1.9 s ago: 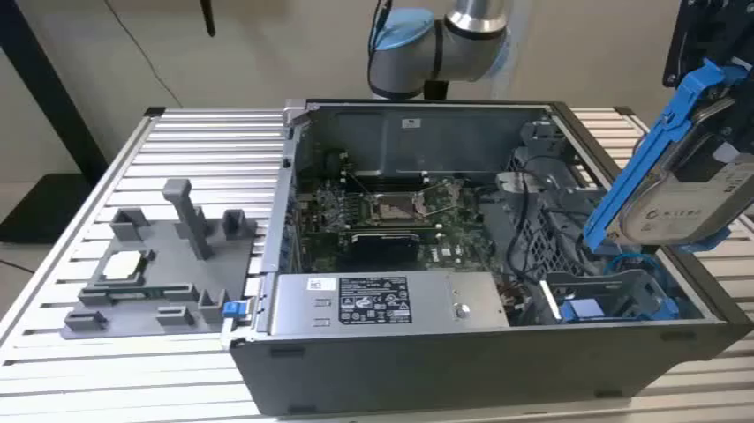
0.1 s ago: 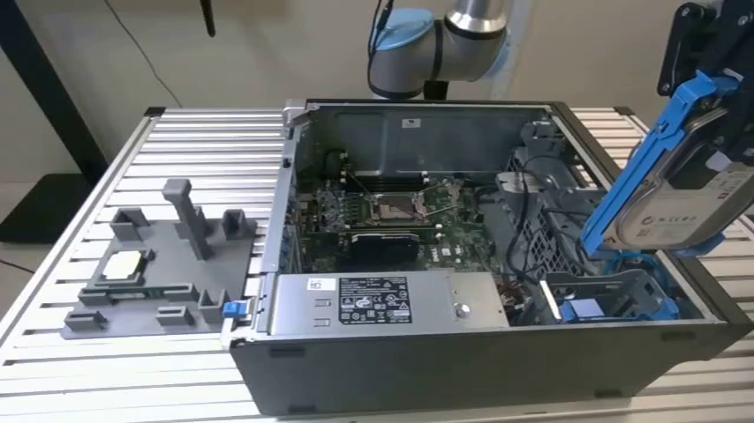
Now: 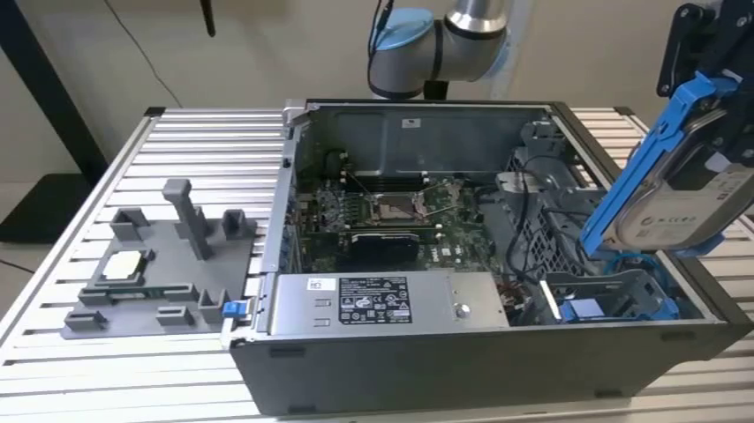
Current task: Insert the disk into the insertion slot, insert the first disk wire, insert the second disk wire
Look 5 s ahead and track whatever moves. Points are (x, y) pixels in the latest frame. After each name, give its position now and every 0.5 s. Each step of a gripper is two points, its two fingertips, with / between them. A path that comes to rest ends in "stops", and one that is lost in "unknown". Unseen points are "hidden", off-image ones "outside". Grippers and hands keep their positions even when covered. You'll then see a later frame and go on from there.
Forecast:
hard disk in blue caddy: (676, 176) (674, 180) (671, 185) (669, 189) (666, 192) (664, 196) (661, 199) (658, 202) (655, 206) (651, 211) (646, 213)
gripper: (671, 177)/(671, 177) (669, 181)/(669, 181) (666, 184)/(666, 184) (664, 188)/(664, 188) (661, 191)/(661, 191) (658, 195)/(658, 195) (656, 198)/(656, 198) (654, 201)/(654, 201) (651, 205)/(651, 205) (647, 210)/(647, 210) (640, 213)/(640, 213)

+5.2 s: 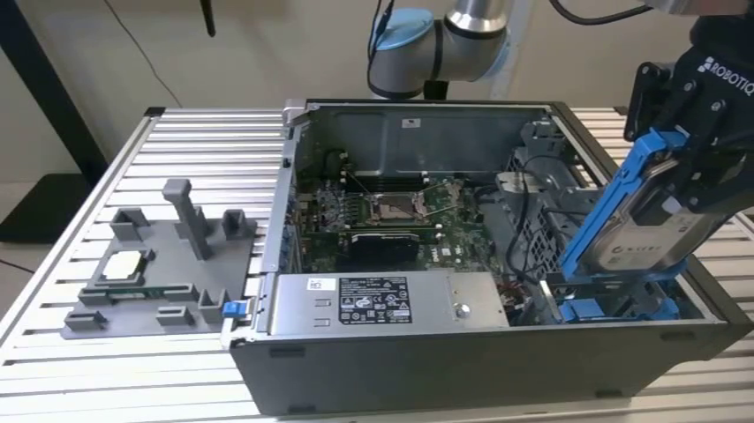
hard disk in blue caddy: (643, 214) (638, 218) (633, 222) (628, 228) (625, 232) (622, 235) (620, 239) (617, 244) (615, 246) (609, 259) (590, 303)
gripper: (637, 213)/(637, 213) (631, 215)/(631, 215) (626, 220)/(626, 220) (622, 227)/(622, 227) (619, 231)/(619, 231) (617, 235)/(617, 235) (614, 239)/(614, 239) (609, 246)/(609, 246) (605, 251)/(605, 251) (592, 212)/(636, 278) (591, 207)/(640, 280)

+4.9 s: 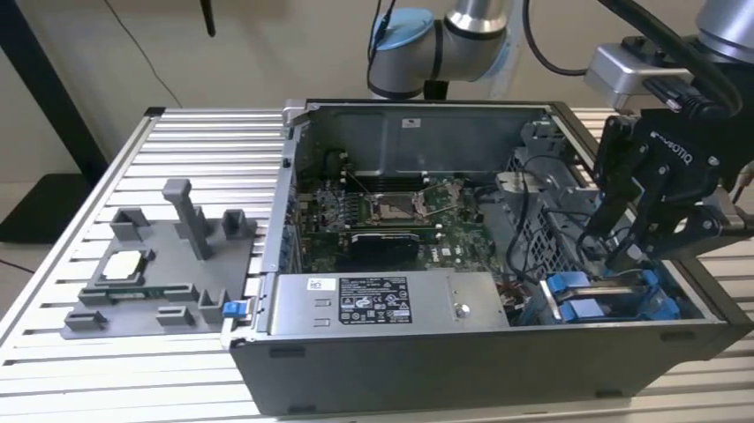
gripper: (591, 208)/(640, 280) (592, 205)/(641, 278) (590, 201)/(638, 272) (588, 195)/(635, 263) (587, 189)/(633, 256) (589, 184)/(634, 250) (590, 185)/(633, 252) (600, 224)/(600, 224) stops

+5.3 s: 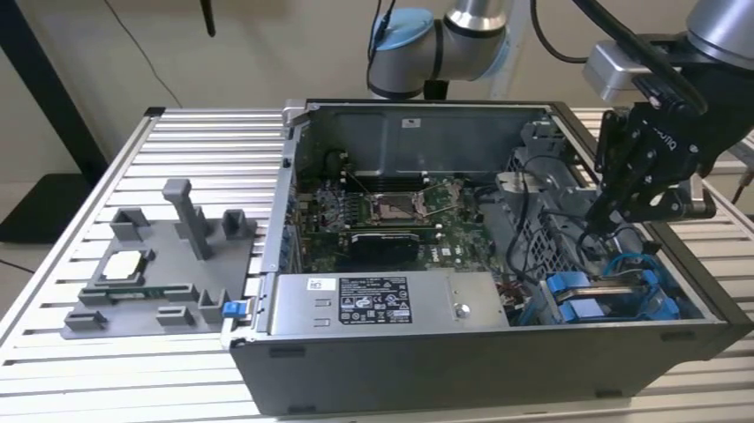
black disk cable: (569, 215) (570, 216) (571, 218) (573, 219) (576, 221) (578, 222) (580, 222) (583, 220) (587, 217) stops
gripper: (598, 223)/(598, 223) (600, 227)/(600, 227) (604, 232)/(604, 232) (609, 238)/(609, 238) (611, 243)/(611, 243) (613, 249)/(613, 249) (614, 253)/(614, 253) (617, 258)/(617, 258) (625, 261)/(625, 261) stops

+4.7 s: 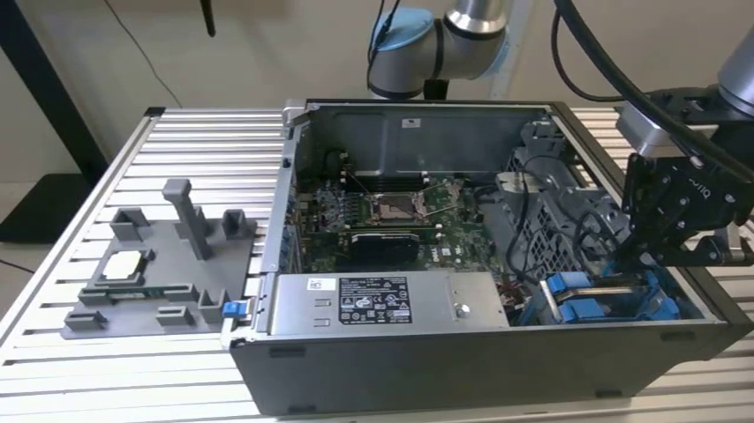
gripper: (628, 264)/(628, 264) (628, 265)/(628, 265) (628, 265)/(628, 265) (628, 266)/(628, 266) (628, 268)/(628, 268) (628, 269)/(628, 269) (628, 269)/(628, 269) (627, 270)/(627, 270) (626, 272)/(626, 272) (624, 275)/(624, 275) (609, 242)/(649, 305)

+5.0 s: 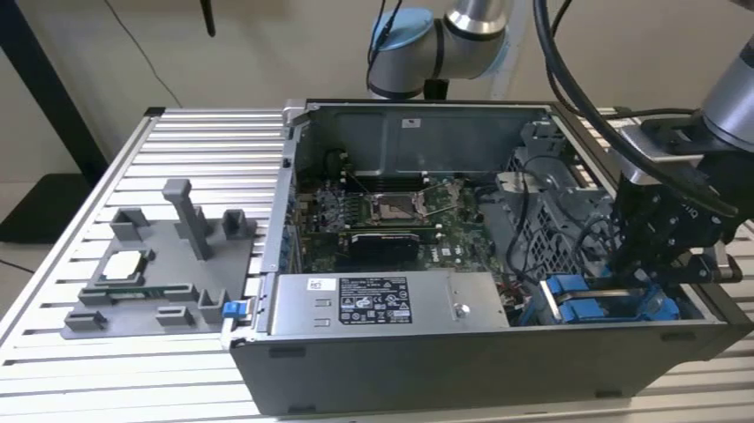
gripper: (609, 242)/(649, 305) (614, 229)/(660, 299) (624, 215)/(674, 286) (630, 204)/(682, 274) (632, 203)/(685, 273) (640, 204)/(694, 274) (642, 203)/(695, 272) (640, 204)/(692, 272) (636, 206)/(687, 274) (630, 207)/(679, 275) (630, 206)/(678, 274)

